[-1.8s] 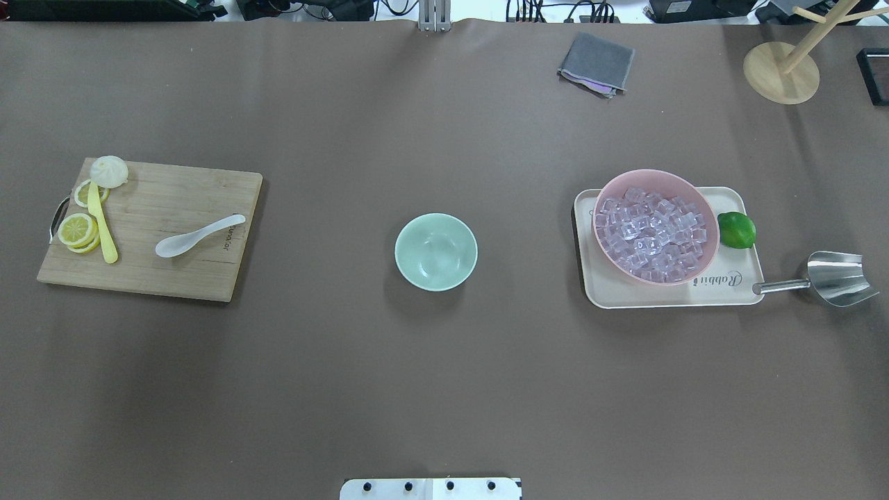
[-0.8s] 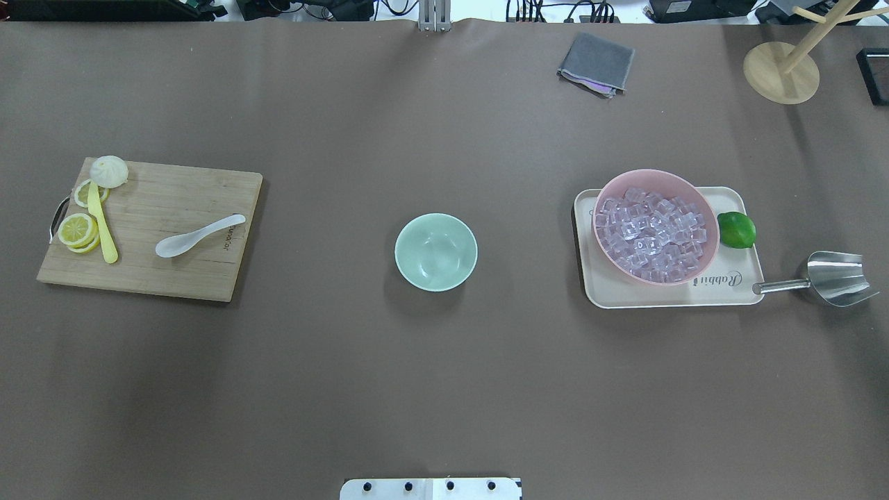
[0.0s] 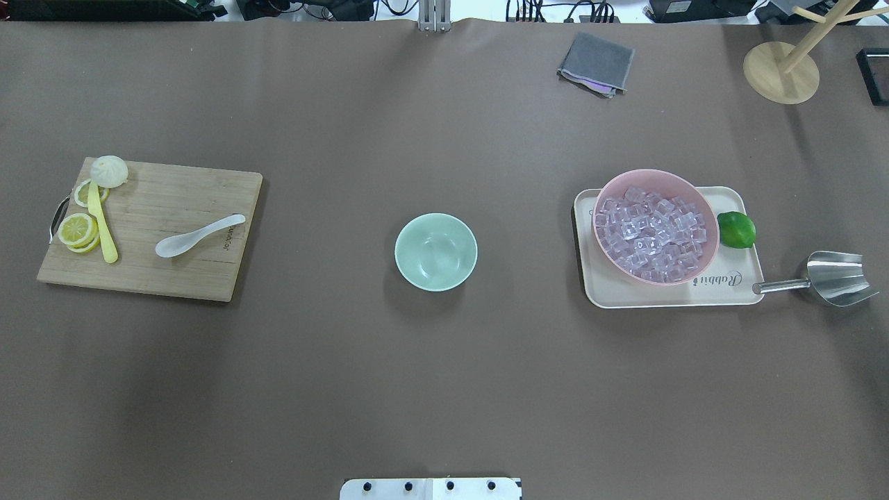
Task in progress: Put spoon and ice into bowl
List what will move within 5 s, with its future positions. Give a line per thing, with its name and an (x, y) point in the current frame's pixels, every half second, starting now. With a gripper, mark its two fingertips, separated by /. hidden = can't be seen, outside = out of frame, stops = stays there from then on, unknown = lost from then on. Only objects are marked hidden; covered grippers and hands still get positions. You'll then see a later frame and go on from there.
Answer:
white ceramic spoon: (199, 236) (199, 236) (199, 236) (199, 236) (199, 236) (199, 236) (201, 236) (225, 232) (292, 230) (395, 234) (429, 240)
robot's left gripper: outside outside (55, 163)/(95, 173) (159, 188)/(191, 205) (182, 203)/(203, 227) (190, 210)/(209, 236) (200, 223)/(216, 245) (215, 232)/(219, 238) (297, 210)/(300, 212) (410, 226)/(414, 227) (432, 231)/(438, 232)
robot's right gripper: outside outside (835, 210)/(874, 201) (737, 200)/(775, 191) (683, 203)/(721, 191) (674, 206)/(712, 193) (666, 211)/(704, 199) (662, 211)/(700, 199) (661, 211)/(700, 199) (654, 216)/(693, 203) (646, 224)/(686, 209)

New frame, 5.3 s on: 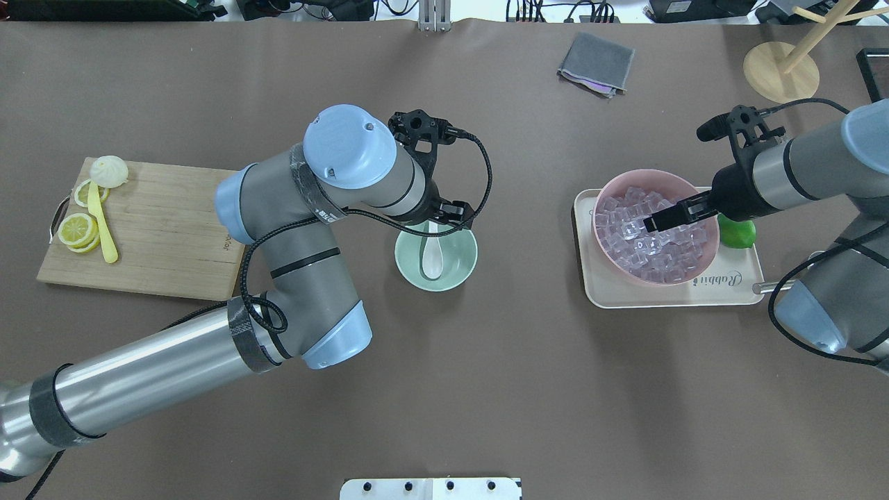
clear ice cube: (672, 229) (672, 229) (672, 229) (669, 225) (601, 216) (533, 220) (497, 236) (462, 253) (442, 262) stops
robot's left gripper: (418, 214)/(457, 223) (406, 194)/(457, 204) (397, 188)/(447, 198) (389, 180)/(439, 190) (294, 146)/(343, 156) (182, 144)/(228, 155) (167, 146)/(212, 159) (162, 151)/(208, 163) (118, 167)/(165, 179) outside outside
robot's right gripper: (647, 225)/(686, 211) (664, 222)/(700, 210) (674, 229)/(695, 222) (674, 228)/(686, 224) (619, 204)/(631, 201) (486, 239)/(500, 238) (407, 262)/(428, 261) (423, 253)/(475, 251) (577, 208)/(627, 202) (807, 189)/(852, 174) outside

